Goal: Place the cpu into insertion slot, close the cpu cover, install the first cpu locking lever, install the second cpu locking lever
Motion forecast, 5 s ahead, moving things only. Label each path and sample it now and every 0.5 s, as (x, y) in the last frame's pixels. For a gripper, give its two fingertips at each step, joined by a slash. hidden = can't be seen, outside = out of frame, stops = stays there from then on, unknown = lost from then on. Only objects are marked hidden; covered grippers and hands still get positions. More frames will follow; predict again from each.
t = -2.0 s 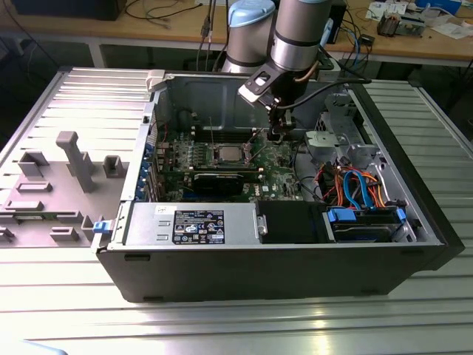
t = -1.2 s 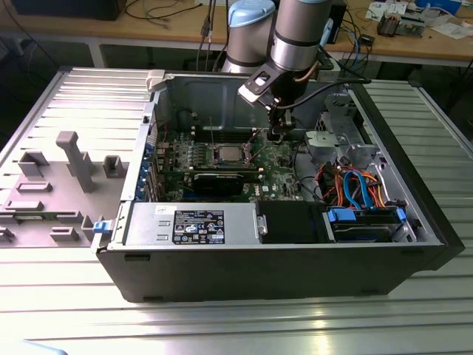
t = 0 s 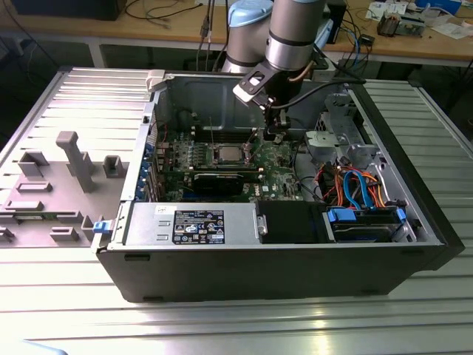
metal CPU socket cover: (253, 144) (253, 144) (252, 144) (251, 144) (251, 144) (251, 143) (250, 144) (245, 146) (241, 148) (236, 150) (231, 152)
gripper: (267, 146)/(267, 146) (266, 146)/(266, 146) (264, 146)/(264, 146) (262, 146)/(262, 146) (261, 146)/(261, 146) (261, 146)/(261, 146) (261, 146)/(261, 146) (257, 146)/(257, 146) (254, 146)/(254, 146) stops

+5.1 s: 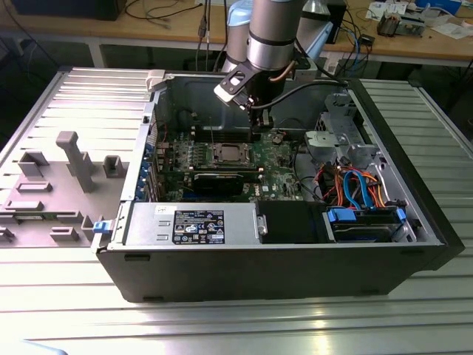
gripper: (253, 146)/(253, 146) (253, 146)/(253, 146) (253, 146)/(253, 146) (251, 146)/(251, 146) (249, 146)/(249, 146) (242, 147)/(242, 147) (234, 148)/(234, 147) (225, 149)/(225, 149) (218, 151)/(218, 151) (217, 154)/(217, 154) (216, 156)/(216, 156)

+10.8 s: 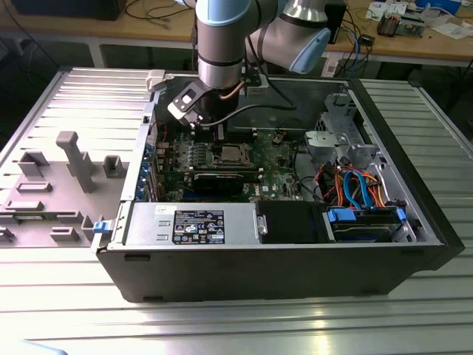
gripper: (215, 158)/(215, 157) (215, 158)/(215, 158) (215, 159)/(215, 159) (215, 159)/(215, 159) (215, 157)/(215, 157) (217, 157)/(217, 157) (225, 158)/(225, 157) (230, 158)/(230, 158) stops

